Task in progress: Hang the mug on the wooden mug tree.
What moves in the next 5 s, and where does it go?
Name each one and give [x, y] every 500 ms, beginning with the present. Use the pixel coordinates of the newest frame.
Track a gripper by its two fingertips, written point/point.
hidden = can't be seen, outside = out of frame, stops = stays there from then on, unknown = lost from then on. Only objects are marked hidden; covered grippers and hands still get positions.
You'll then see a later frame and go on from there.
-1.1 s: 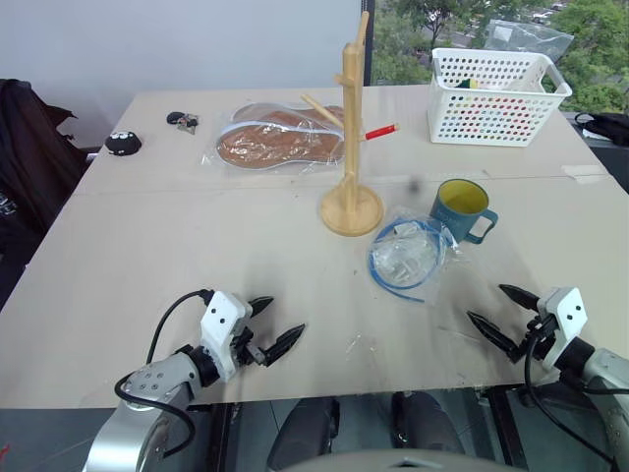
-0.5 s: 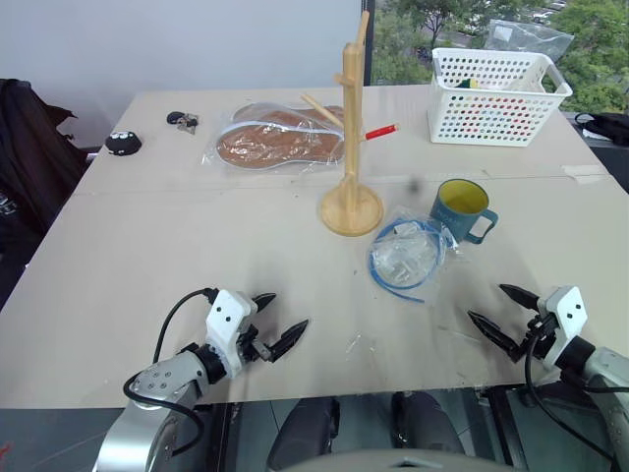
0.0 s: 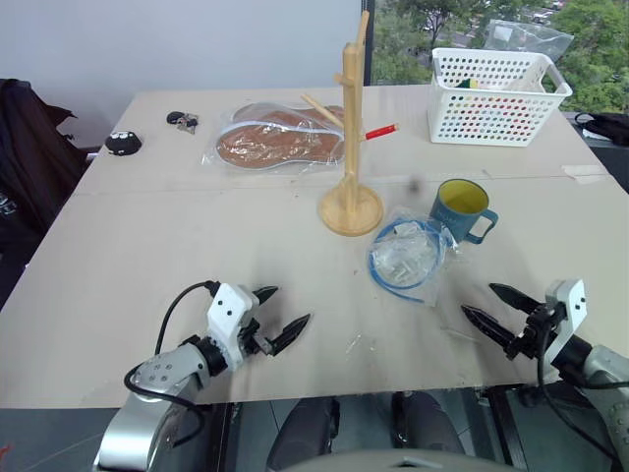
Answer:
teal mug with yellow interior: [462, 210] [460, 210] [457, 210] [454, 209] [459, 210] [460, 210] [462, 210] [461, 210] [459, 210] [455, 202] [445, 182]
clear bag with blue cable: [410, 256] [406, 255] [400, 254] [395, 254] [421, 293] [562, 292] [619, 245] [615, 246] [611, 247] stops
left gripper: [278, 287]/[311, 314] [285, 273]/[316, 304] [295, 265]/[323, 302] [304, 258]/[329, 300] [326, 266]/[339, 320] [381, 249]/[390, 304] [403, 233]/[424, 280] [400, 227]/[425, 272] [397, 221]/[426, 263] [384, 211]/[417, 251] [351, 196]/[392, 231]
right gripper: [461, 305]/[488, 284] [438, 289]/[457, 276] [417, 276]/[428, 269] [396, 264]/[399, 262] [432, 293]/[436, 290] [567, 297]/[571, 294] [622, 248]/[621, 243] [558, 242]/[565, 237] [494, 236]/[508, 231] [466, 215]/[476, 212] [455, 177]/[461, 172]

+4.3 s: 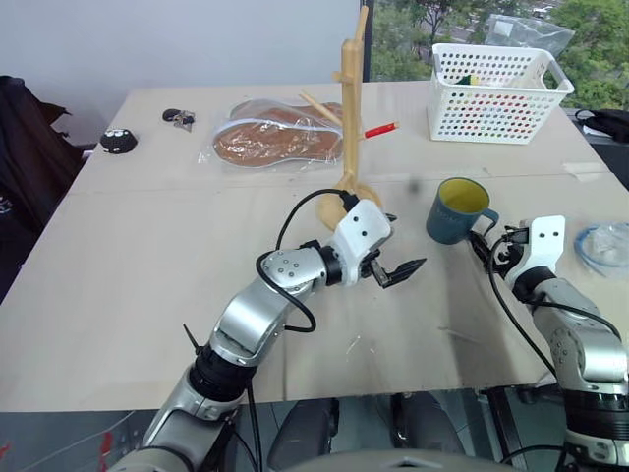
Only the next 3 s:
teal mug with yellow interior: [459, 210] [449, 190] [439, 170] [424, 157] [397, 160] [382, 166] [371, 170]
left gripper: [397, 217]/[427, 259] [364, 202]/[402, 239] [331, 187]/[377, 219] [301, 178]/[355, 204] [300, 197]/[351, 223] [302, 205]/[351, 232] [305, 234]/[347, 260]
right gripper: [470, 231]/[482, 228] [459, 192]/[467, 188] [449, 153]/[452, 147] [432, 123]/[432, 116] [409, 125]/[411, 114] [416, 130]/[429, 102] [443, 162]/[465, 129]

